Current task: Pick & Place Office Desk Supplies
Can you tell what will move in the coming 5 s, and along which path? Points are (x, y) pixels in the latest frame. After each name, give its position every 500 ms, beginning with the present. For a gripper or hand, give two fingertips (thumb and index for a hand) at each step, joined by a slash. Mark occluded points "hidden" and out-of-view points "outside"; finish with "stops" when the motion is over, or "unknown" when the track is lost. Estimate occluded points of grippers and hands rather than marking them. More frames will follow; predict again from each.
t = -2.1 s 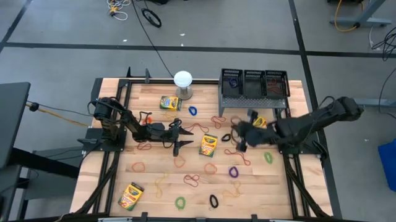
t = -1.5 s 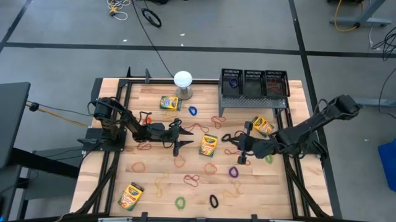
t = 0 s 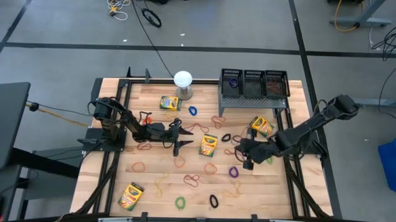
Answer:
green hair tie: (269, 157) hidden hidden hidden hidden hidden hidden hidden (238, 141) (218, 102) hidden
robot's right gripper: (235, 150)/(235, 148) (238, 167)/(238, 161) (257, 166)/(259, 158) (271, 159)/(273, 152) (267, 159)/(268, 156) (259, 161)/(259, 157) (260, 168)/(261, 162) (262, 163)/(262, 162) (246, 150)/(246, 150) (234, 95)/(234, 94) (233, 77)/(233, 77)

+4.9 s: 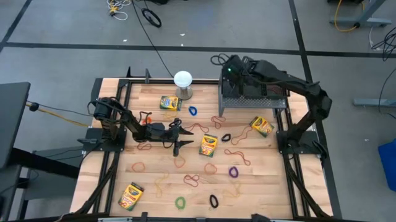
robot's left gripper: (194, 134)/(194, 141) (194, 134)/(194, 141) (194, 134)/(194, 141) (194, 134)/(194, 141) (194, 134)/(194, 141) (194, 134)/(194, 141) (195, 136)/(195, 142) (195, 147)/(194, 151) (194, 145)/(194, 148) (193, 144)/(195, 152) (203, 146)/(205, 155)
robot's right gripper: (234, 77)/(234, 77) (232, 80)/(232, 78) (235, 89)/(238, 84) (226, 127)/(226, 127) (221, 147)/(221, 146) (231, 135)/(231, 134) (214, 140)/(215, 135) (212, 141)/(213, 136) (212, 141)/(212, 141) (212, 144)/(212, 144) (211, 147)/(211, 147)

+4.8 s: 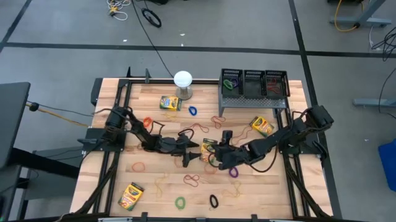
yellow crayon box: (209, 150) (208, 152) (212, 149) (215, 147) (217, 146) (217, 144) (216, 142) (215, 139) (220, 118) (243, 81) (254, 73)
robot's left gripper: (200, 145)/(202, 154) (206, 150)/(206, 158) (206, 146)/(207, 150) (213, 146)/(214, 150) (214, 145)/(214, 152) (204, 145)/(204, 155) (198, 145)/(198, 155) stops
robot's right gripper: (211, 146)/(212, 146) (211, 149)/(211, 149) (213, 148)/(215, 143) (214, 148)/(215, 143) (215, 148)/(217, 142) (218, 147)/(219, 136) (217, 149)/(216, 137) (218, 146)/(217, 140) (226, 132)/(225, 127) (250, 75)/(250, 71) (259, 73)/(260, 69)

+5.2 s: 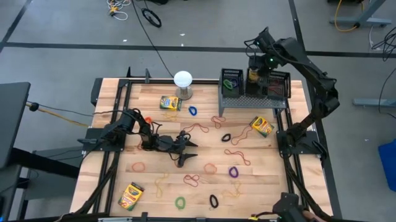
human hand: (302, 220)/(302, 212) (299, 219)/(299, 211) (297, 219)/(296, 210) (297, 217)/(297, 208) (295, 216)/(295, 207) (292, 215)/(294, 207) (290, 214)/(293, 207) (288, 214)/(292, 208) (287, 212)/(292, 205) (286, 209)/(293, 202) (291, 215)/(298, 209)
robot's right gripper: (258, 75)/(259, 71) (256, 75)/(256, 71) (254, 76)/(254, 72) (255, 76)/(256, 72) (255, 76)/(255, 71) (255, 74)/(256, 68) (256, 75)/(256, 71) (255, 75)/(255, 72) (254, 75)/(255, 70) (254, 72)/(254, 65) (253, 70)/(253, 63)

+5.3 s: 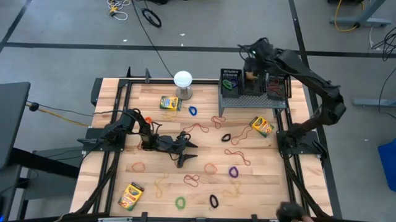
robot's left gripper: (198, 147)/(198, 156) (198, 148)/(198, 157) (198, 148)/(198, 157) (198, 148)/(198, 157) (198, 148)/(198, 156) (202, 150)/(202, 152) (202, 153)/(202, 153) (181, 158)/(182, 160) (178, 165)/(179, 170) (181, 162)/(182, 168) (177, 170)/(177, 170)
robot's right gripper: (256, 69)/(257, 62) (273, 75)/(274, 75) (272, 76)/(273, 76) (269, 79)/(269, 79) (270, 75)/(270, 75) (261, 87)/(261, 87) (241, 117)/(241, 117) (237, 140)/(237, 140) (239, 143)/(239, 142) (238, 146)/(238, 146) (238, 147)/(238, 147)

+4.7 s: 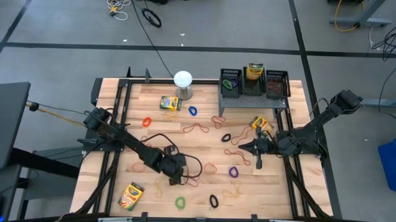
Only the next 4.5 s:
orange rubber band: hidden hidden (198, 157) (204, 150) (206, 150) (208, 150) (210, 149) (232, 119) (254, 88) hidden
robot's left gripper: (180, 165)/(181, 169) (181, 169)/(181, 169) (198, 157)/(198, 157) (203, 152)/(203, 152) (204, 153)/(204, 153) (204, 152)/(204, 153) (203, 142)/(204, 146) (202, 139)/(202, 141) (199, 138)/(199, 139) (199, 137)/(199, 138)
robot's right gripper: (238, 147)/(238, 147) (237, 148)/(237, 147) (225, 151)/(226, 149) (215, 155)/(216, 148) (207, 151)/(207, 146) (206, 150)/(206, 149) (211, 143)/(211, 143) (228, 122)/(228, 122) (260, 84)/(260, 84) (277, 76)/(277, 76)

